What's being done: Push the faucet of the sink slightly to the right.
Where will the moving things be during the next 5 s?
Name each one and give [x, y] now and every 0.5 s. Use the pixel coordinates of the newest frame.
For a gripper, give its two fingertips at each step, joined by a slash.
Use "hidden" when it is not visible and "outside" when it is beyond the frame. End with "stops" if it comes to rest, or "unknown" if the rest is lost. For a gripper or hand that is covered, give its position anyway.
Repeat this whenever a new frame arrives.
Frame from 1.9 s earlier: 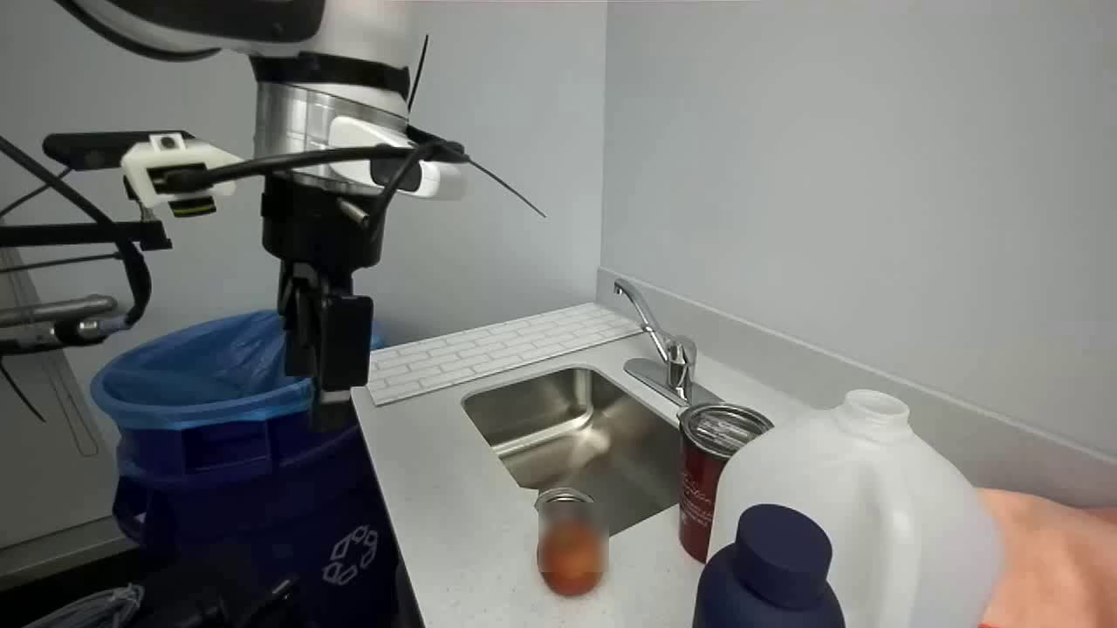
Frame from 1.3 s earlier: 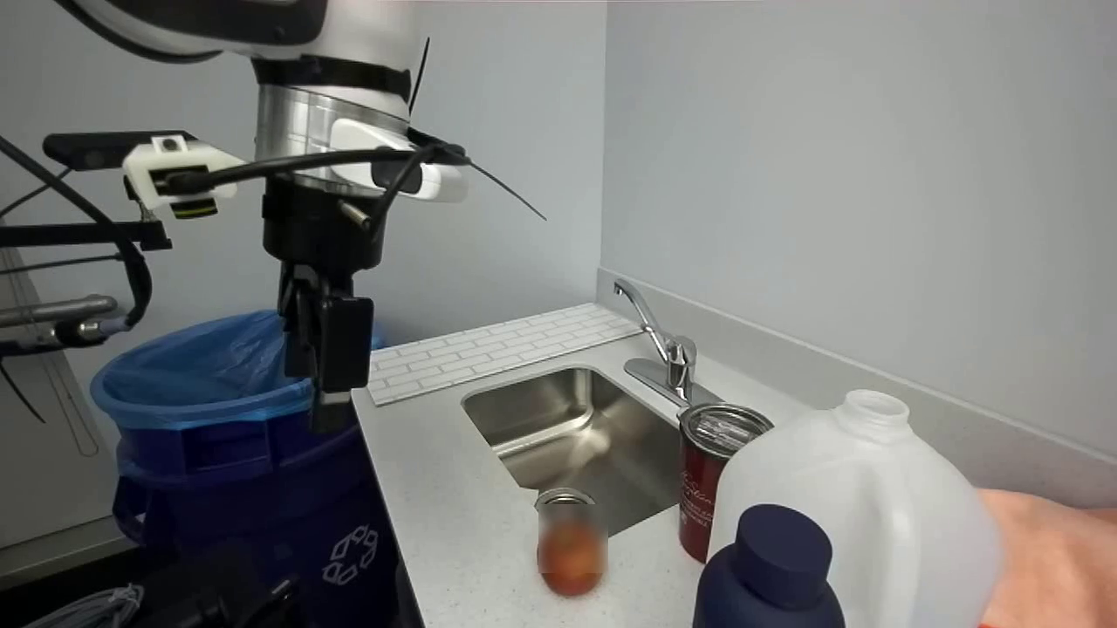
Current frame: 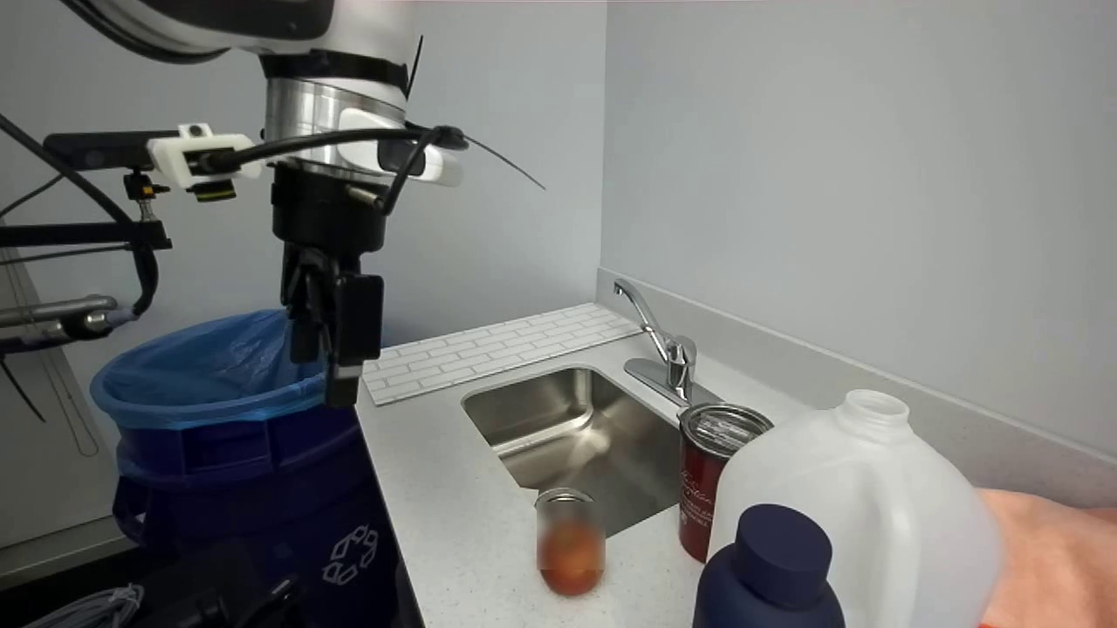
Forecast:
gripper: [342, 403]/[308, 363] [410, 309]/[361, 293] [476, 250]/[426, 243] [492, 227]/[442, 223] [503, 226]/[455, 221] [571, 215]/[524, 210] [599, 229]/[558, 220] [641, 244]/[603, 235] [651, 254]/[615, 242] [646, 279]/[612, 266] [633, 274]/[598, 260]

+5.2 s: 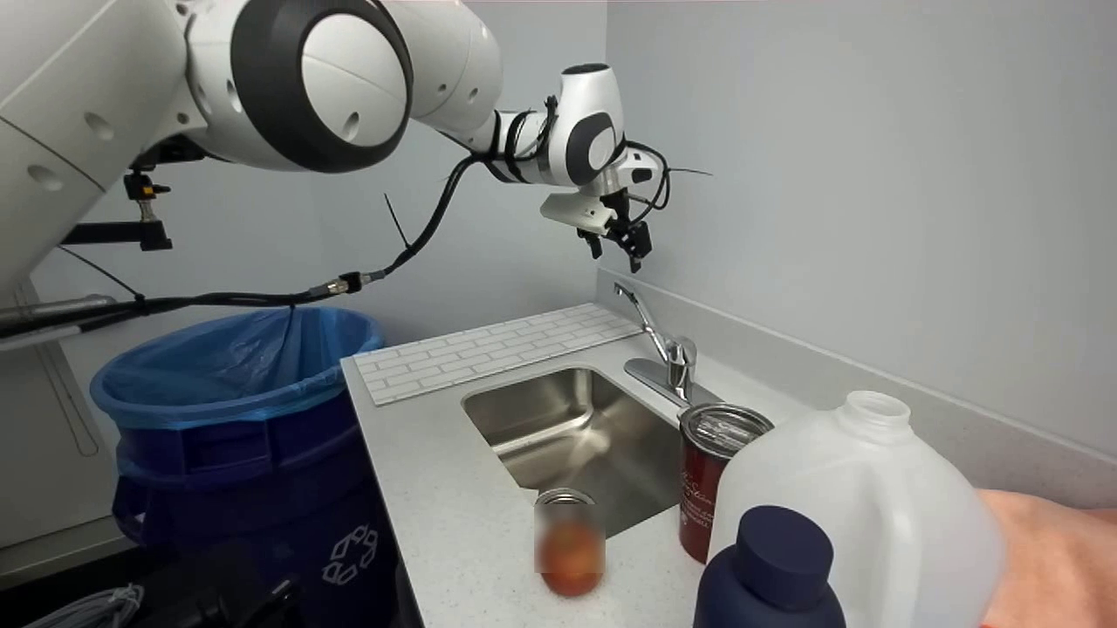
chrome faucet spout: [644, 318] [644, 318] [643, 318] [638, 319] [636, 321] [635, 321] [635, 321] [630, 322] [622, 327] [616, 333] [615, 336]
gripper: [635, 269]/[600, 257] [644, 292]/[607, 280] [644, 298]/[606, 284] [636, 302]/[598, 283] [634, 307]/[595, 289] [615, 292]/[575, 281] [618, 297]/[579, 286] [623, 317]/[585, 303] [606, 328]/[568, 314] [591, 336]/[551, 323] [570, 335]/[530, 323]

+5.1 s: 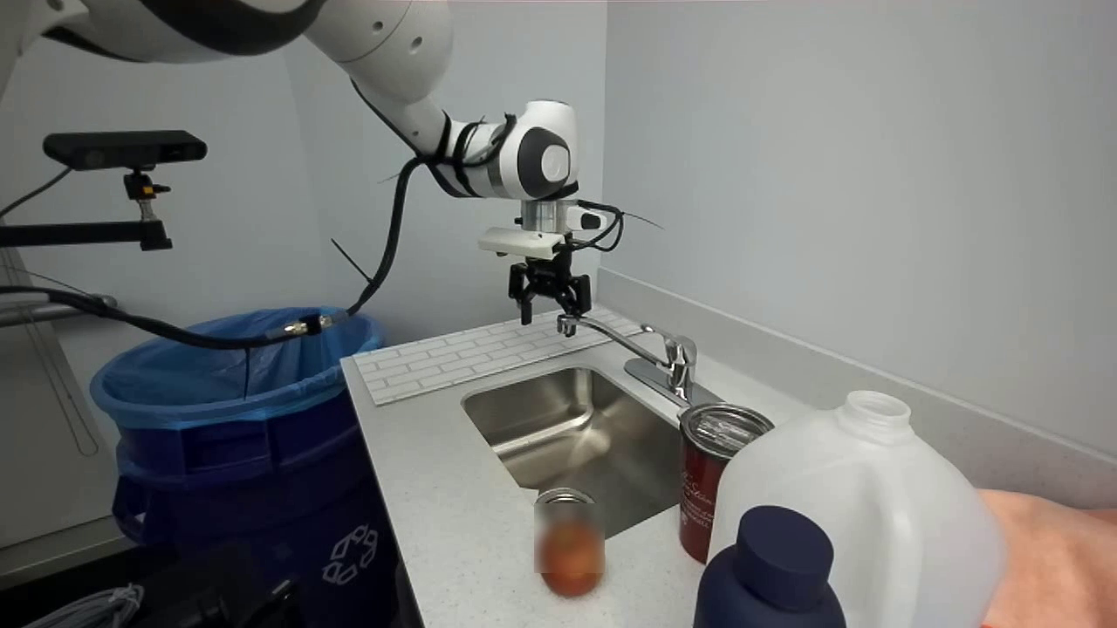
gripper: [569, 335]/[529, 325] [578, 339]/[538, 334] [587, 344]/[548, 338] [594, 343]/[556, 337] [597, 345]/[560, 338] [595, 338]/[558, 330] [589, 311]/[552, 303] [548, 278]/[513, 270] [506, 256]/[474, 249] stops

